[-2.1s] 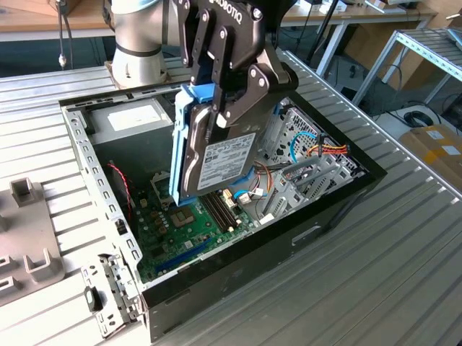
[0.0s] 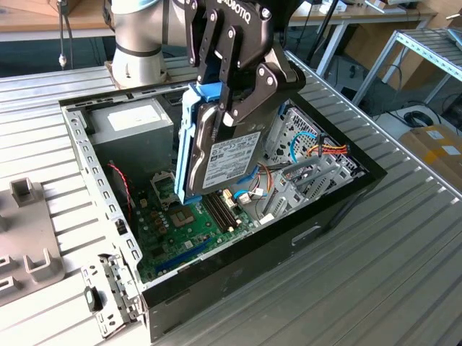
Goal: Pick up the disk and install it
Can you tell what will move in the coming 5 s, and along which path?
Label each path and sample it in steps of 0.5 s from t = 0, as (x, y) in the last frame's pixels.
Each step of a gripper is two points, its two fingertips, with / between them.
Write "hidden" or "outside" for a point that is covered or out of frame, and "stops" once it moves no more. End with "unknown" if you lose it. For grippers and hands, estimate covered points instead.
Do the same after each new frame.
hard disk in blue caddy: (226, 137) (228, 136) (230, 136) (231, 136) (233, 136) (235, 135) (237, 135) (238, 134) (240, 134) stops
gripper: (213, 120)/(226, 137) (215, 119)/(228, 137) (216, 119)/(230, 136) (218, 119)/(232, 136) (220, 119)/(233, 136) (221, 118)/(235, 135) (222, 118)/(236, 135) (224, 118)/(237, 135) (226, 117)/(239, 134) (228, 117)/(241, 134) (229, 117)/(243, 133)

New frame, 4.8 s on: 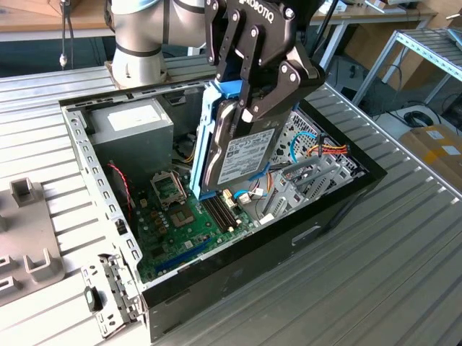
hard disk in blue caddy: (243, 133) (244, 133) (247, 132) (248, 132) (251, 131) (252, 131) (254, 131) (256, 130) (257, 130) stops
gripper: (229, 117)/(242, 133) (231, 116)/(244, 133) (233, 116)/(247, 132) (235, 116)/(248, 132) (237, 115)/(250, 132) (238, 115)/(252, 131) (240, 115)/(254, 131) (242, 114)/(256, 130) (243, 114)/(257, 130) stops

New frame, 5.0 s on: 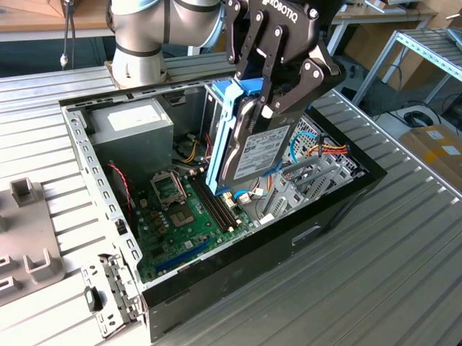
hard disk in blue caddy: (260, 130) (262, 129) (263, 129) (264, 128) (266, 128) (267, 128) (269, 128) (270, 127) (272, 127) stops
gripper: (246, 113)/(260, 129) (248, 113)/(262, 129) (249, 113)/(263, 128) (251, 112)/(265, 128) (252, 112)/(266, 128) (254, 112)/(268, 127) (255, 112)/(269, 127) (257, 111)/(271, 127) (258, 111)/(272, 126) stops

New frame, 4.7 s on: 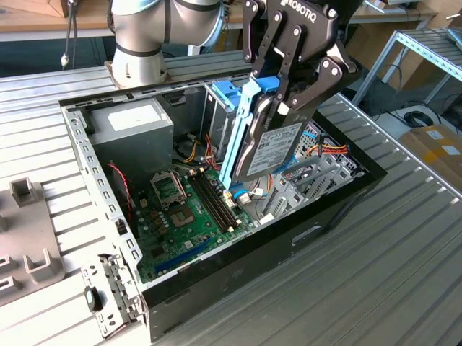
hard disk in blue caddy: (274, 126) (276, 126) (278, 127) (279, 127) (281, 128) (283, 129) (284, 129) (287, 130) (289, 130) (292, 130) (294, 130)
gripper: (260, 110)/(275, 126) (262, 110)/(276, 126) (264, 111)/(278, 126) (265, 111)/(280, 126) (268, 112)/(282, 127) (270, 112)/(284, 128) (271, 112)/(286, 127) (274, 113)/(288, 129) (276, 113)/(290, 129) (278, 113)/(292, 129) (281, 112)/(295, 128)

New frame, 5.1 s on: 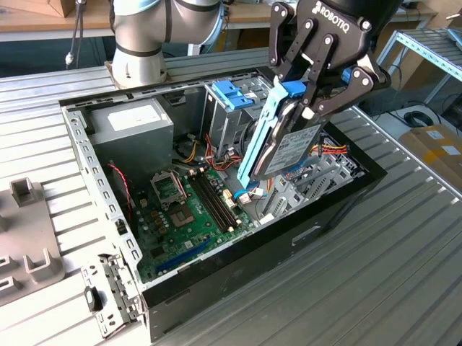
hard disk in blue caddy: (295, 130) (296, 129) (298, 129) (300, 128) (302, 128) (308, 126) (313, 125) (319, 123) (321, 123) (323, 122) (325, 122)
gripper: (282, 112)/(296, 128) (284, 111)/(298, 127) (286, 111)/(300, 126) (288, 110)/(302, 126) (289, 110)/(304, 125) (300, 107)/(314, 122) (306, 106)/(320, 120) (308, 105)/(323, 120) (311, 105)/(325, 119) (313, 104)/(327, 119) (315, 104)/(329, 118)

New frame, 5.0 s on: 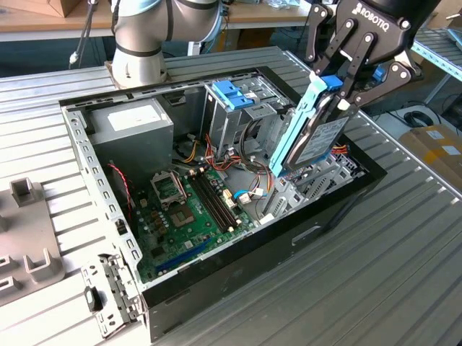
hard disk in blue caddy: (325, 122) (327, 121) (328, 121) (330, 120) (332, 120) (334, 120) (335, 119) (337, 119) (338, 118) stops
gripper: (315, 104)/(329, 118) (316, 103)/(331, 117) (318, 103)/(332, 117) (320, 103)/(334, 116) (322, 102)/(336, 116) (324, 102)/(338, 115) (325, 101)/(339, 115) (327, 101)/(341, 115) (329, 101)/(344, 114) (332, 100)/(346, 113) (333, 100)/(347, 113)

